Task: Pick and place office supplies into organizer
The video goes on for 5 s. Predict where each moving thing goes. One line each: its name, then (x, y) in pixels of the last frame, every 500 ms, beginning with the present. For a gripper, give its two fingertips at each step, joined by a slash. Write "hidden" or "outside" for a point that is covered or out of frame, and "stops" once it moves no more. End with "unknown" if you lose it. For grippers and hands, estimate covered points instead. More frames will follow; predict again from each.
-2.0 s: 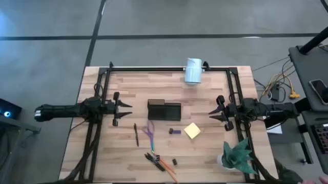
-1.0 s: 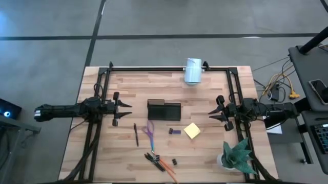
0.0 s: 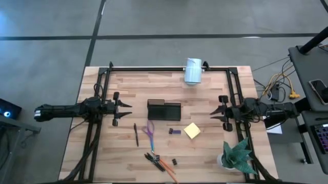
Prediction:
robot's left gripper: (132, 108)/(132, 113) (132, 108)/(132, 113) (131, 103)/(131, 108) (125, 93)/(124, 95) (127, 94)/(125, 96) (130, 101)/(128, 103) (131, 109)/(130, 112) stops
robot's right gripper: (211, 117)/(211, 115) (220, 83)/(219, 82) (193, 85)/(193, 85) (191, 85)/(192, 84) (188, 105)/(190, 101) (178, 126)/(174, 121) (166, 135)/(163, 130) (169, 132)/(166, 128) (172, 132)/(169, 129) stops

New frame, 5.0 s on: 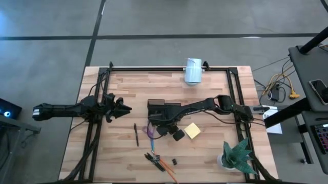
robot's left gripper: (132, 110)/(131, 112) (132, 110)/(131, 112) (132, 110)/(131, 112) (132, 110)/(131, 112) (132, 110)/(131, 112) (131, 100)/(131, 102) (132, 101)/(131, 103) (133, 107)/(132, 109) stops
robot's right gripper: (171, 131)/(169, 130) (170, 130)/(170, 130) (156, 118)/(156, 118) (156, 114)/(156, 114) (157, 113)/(157, 113) (157, 119)/(158, 115) (164, 123)/(167, 119) (167, 143)/(171, 141) (172, 147)/(176, 145) (172, 148)/(175, 144) (171, 143)/(173, 140)

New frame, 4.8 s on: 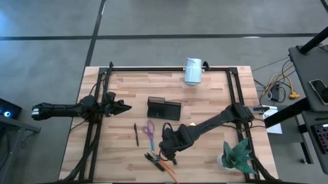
robot's left gripper: (132, 108)/(131, 109) (133, 107)/(132, 108) (134, 108)/(133, 109) (134, 114)/(132, 116) (134, 117)/(133, 118) stops
robot's right gripper: (172, 145)/(174, 141) (172, 142)/(174, 139) (166, 143)/(167, 139) (176, 160)/(178, 156) (174, 161)/(181, 158) (173, 161)/(180, 159) (173, 163)/(178, 161) (175, 161)/(176, 161) (162, 142)/(162, 142) (156, 115)/(156, 115) (152, 112)/(152, 112)

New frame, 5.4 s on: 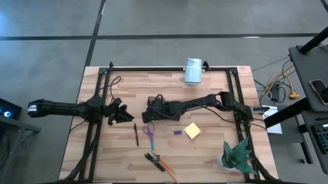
orange pencil: (164, 163) (164, 163) (164, 163) (164, 163) (164, 163) (165, 162) (166, 160) (169, 155) (173, 151) (175, 148) (175, 148)
robot's right gripper: (151, 114)/(152, 114) (147, 131)/(150, 126) (155, 155)/(155, 148) (155, 160)/(154, 153) (155, 162)/(154, 155) (156, 162)/(155, 158) (156, 159)/(156, 158) (150, 140)/(150, 140) (165, 113)/(165, 113) (158, 107)/(158, 107) (159, 110)/(159, 110)

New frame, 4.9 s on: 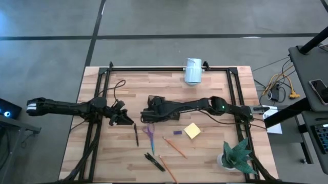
robot's right gripper: (159, 110)/(159, 109) (153, 112)/(157, 112) (149, 118)/(155, 116) (167, 135)/(171, 129) (174, 143)/(174, 136) (177, 139)/(178, 132) (181, 138)/(181, 132) (178, 137)/(178, 131) (179, 138)/(178, 133) (178, 136)/(177, 131) (177, 133)/(177, 130)

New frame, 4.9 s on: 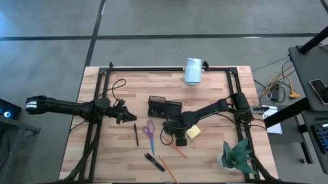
robot's right gripper: (177, 133)/(177, 131) (167, 130)/(167, 128) (155, 114)/(156, 112) (152, 116)/(153, 112) (156, 116)/(158, 110) (163, 130)/(167, 126) (168, 151)/(173, 149) (171, 147)/(176, 144) (186, 147)/(191, 145) (168, 156)/(172, 154) (175, 145)/(179, 144)

